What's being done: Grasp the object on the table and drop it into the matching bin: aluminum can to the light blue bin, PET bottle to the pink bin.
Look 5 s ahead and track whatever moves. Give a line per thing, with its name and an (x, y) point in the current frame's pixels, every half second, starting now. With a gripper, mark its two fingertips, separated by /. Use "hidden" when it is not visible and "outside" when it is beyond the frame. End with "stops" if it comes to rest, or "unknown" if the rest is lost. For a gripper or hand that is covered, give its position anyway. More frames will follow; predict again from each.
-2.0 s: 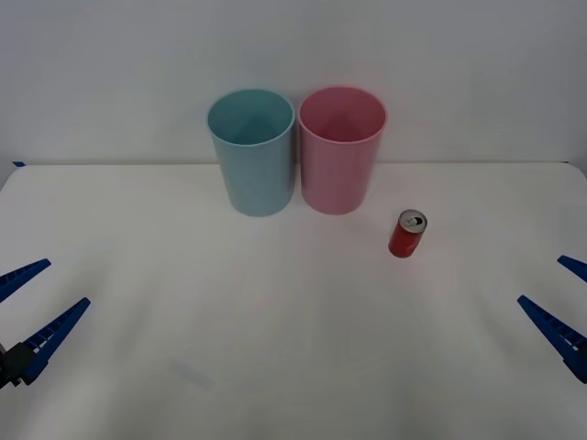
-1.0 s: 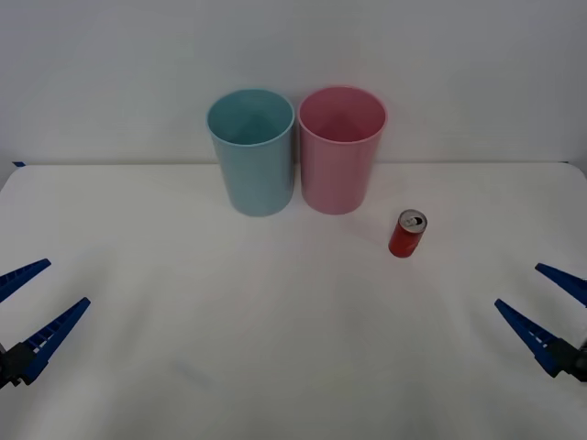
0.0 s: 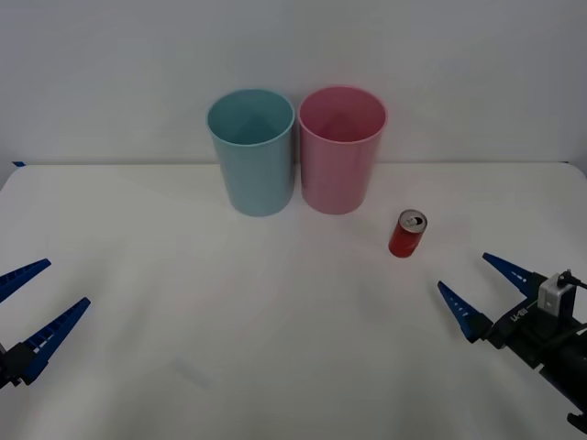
red aluminum can: (407, 234) (407, 234) (407, 234) (407, 234) (407, 234) (407, 234) (407, 234) (409, 232) (409, 217) (402, 175) (370, 122)
robot's right gripper: (445, 285)/(486, 259) (418, 270)/(460, 249) (396, 258)/(437, 238) (382, 245)/(423, 226) (378, 241)/(417, 223) (395, 233)/(403, 229) (396, 229)/(399, 228) (398, 228)/(400, 227) (393, 212)/(395, 210) (383, 170)/(386, 168) (348, 118)/(351, 116)

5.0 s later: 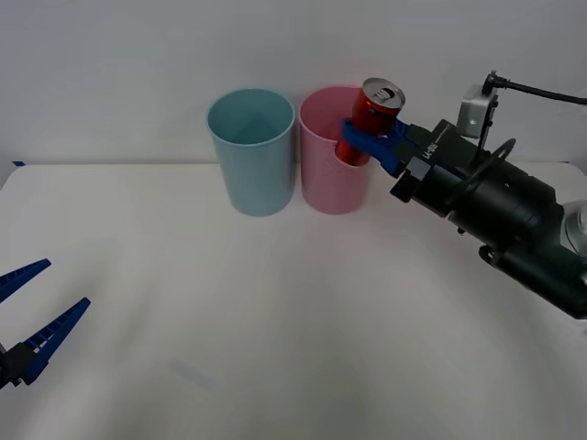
red aluminum can: (370, 122) (326, 96) (285, 72) hidden hidden hidden hidden hidden hidden hidden hidden
robot's right gripper: (348, 118)/(351, 116) (305, 93)/(308, 91) (267, 73)/(270, 71) (247, 59)/(250, 57) (235, 63)/(244, 59) (219, 69)/(267, 48) (226, 72)/(274, 48) (262, 106)/(305, 74) (308, 150)/(346, 112) (380, 190)/(417, 146) (441, 220)/(481, 182)

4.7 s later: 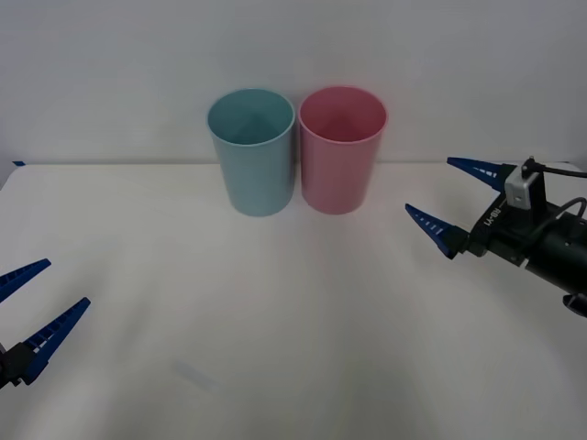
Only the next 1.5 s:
robot's right gripper: (413, 207)/(451, 166) (455, 230)/(496, 195) (492, 252)/(534, 223) (523, 271)/(566, 243)

